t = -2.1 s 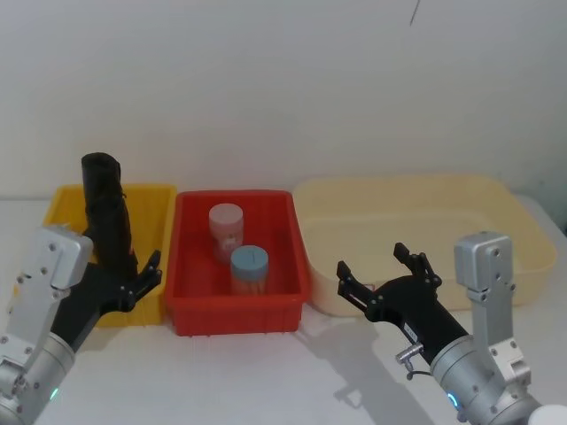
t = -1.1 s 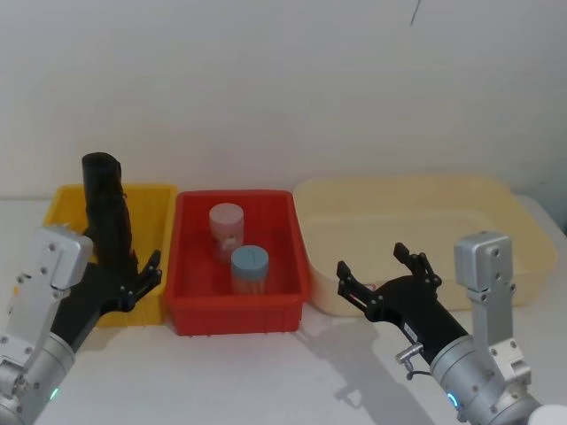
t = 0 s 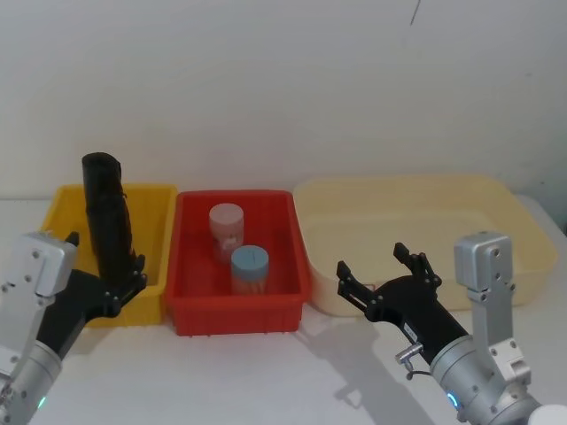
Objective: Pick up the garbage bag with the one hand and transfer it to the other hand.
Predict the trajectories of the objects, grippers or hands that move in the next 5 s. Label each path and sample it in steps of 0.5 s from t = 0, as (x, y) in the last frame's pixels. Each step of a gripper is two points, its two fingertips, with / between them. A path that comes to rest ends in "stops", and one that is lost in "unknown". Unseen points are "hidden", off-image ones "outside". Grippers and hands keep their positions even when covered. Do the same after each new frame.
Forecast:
black garbage bag roll: (112, 247) (112, 247) (112, 247) (112, 247) (112, 247) (114, 246) (118, 230) (144, 191) (202, 175) (268, 166) (294, 170)
robot's left gripper: (80, 233)/(142, 257) (67, 234)/(130, 254) (61, 222)/(122, 241) (73, 215)/(131, 233) (89, 214)/(140, 228) (108, 213)/(135, 219) (113, 196)/(135, 202) (142, 149)/(162, 158) (207, 126)/(226, 138) (276, 126)/(293, 138) (297, 129)/(314, 141)

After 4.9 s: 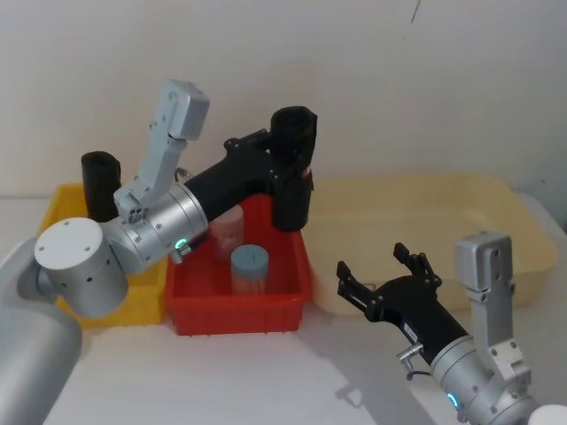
black garbage bag roll: (292, 169) (303, 174) (307, 174) (308, 175) (308, 175) (305, 175) (304, 175) (304, 175) (305, 175) (309, 173) (324, 169)
robot's left gripper: (294, 128)/(311, 139) (305, 132)/(321, 143) (308, 133)/(325, 144) (309, 134)/(326, 145) (310, 134)/(326, 145) (310, 134)/(326, 145) (310, 134)/(326, 145) (310, 134)/(326, 145) (310, 134)/(326, 145) (307, 131)/(330, 147) (298, 126)/(339, 154)
robot's right gripper: (337, 261)/(392, 242) (335, 258)/(390, 239) (314, 250)/(370, 228) (292, 246)/(346, 224) (285, 226)/(338, 207) (277, 216)/(331, 197) (269, 209)/(323, 191) (268, 208)/(318, 191) (278, 204)/(309, 194) (282, 200)/(313, 191) (293, 194)/(324, 187)

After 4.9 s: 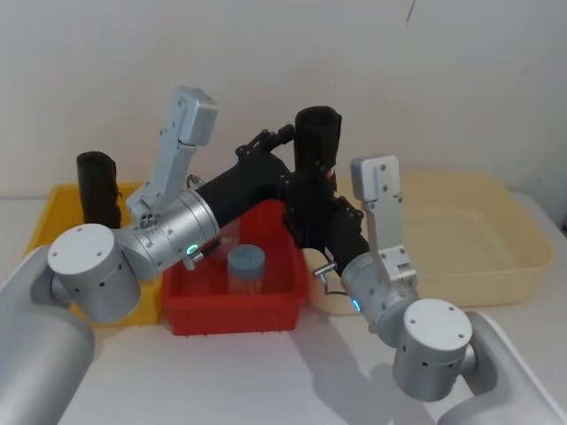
black garbage bag roll: (315, 171) (360, 161) (414, 150) (461, 213) (465, 214) stops
robot's left gripper: (299, 127)/(338, 153) (297, 126)/(340, 154) (297, 126)/(340, 154) (297, 126)/(340, 154) (297, 126)/(340, 154) (291, 124)/(335, 153) (252, 120)/(302, 150) (187, 118)/(245, 147) (134, 121)/(198, 148) (117, 121)/(182, 149) (112, 121)/(178, 149)
robot's right gripper: (289, 196)/(320, 188) (324, 185)/(354, 180) (390, 172)/(420, 170) (449, 163)/(496, 162) (457, 148)/(515, 142) (430, 137)/(488, 123) (377, 161)/(433, 143) (320, 188)/(374, 165) (272, 219)/(324, 192) (240, 263)/(288, 231) (220, 285)/(267, 250)

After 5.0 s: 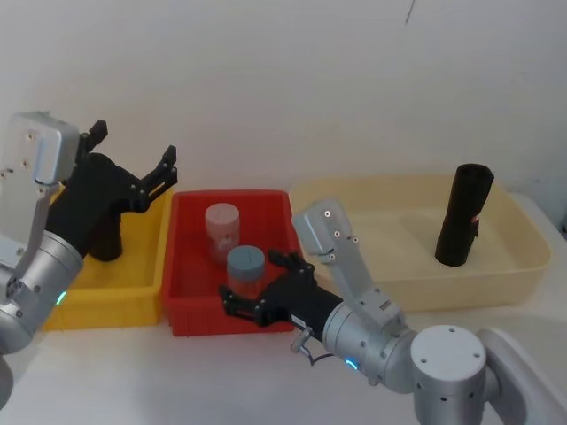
toothpick jar with blue lid: (248, 274) (248, 274) (248, 274) (248, 274) (248, 274) (247, 275) (239, 276) (232, 277) (236, 262) (268, 198) (344, 164)
robot's right gripper: (220, 285)/(267, 250) (214, 280)/(261, 247) (222, 267)/(268, 240) (229, 263)/(274, 237) (226, 267)/(271, 241) (220, 272)/(265, 246) (213, 274)/(255, 249) (215, 268)/(244, 252) (219, 250)/(249, 236) (258, 176)/(290, 165) (332, 147)/(364, 138)

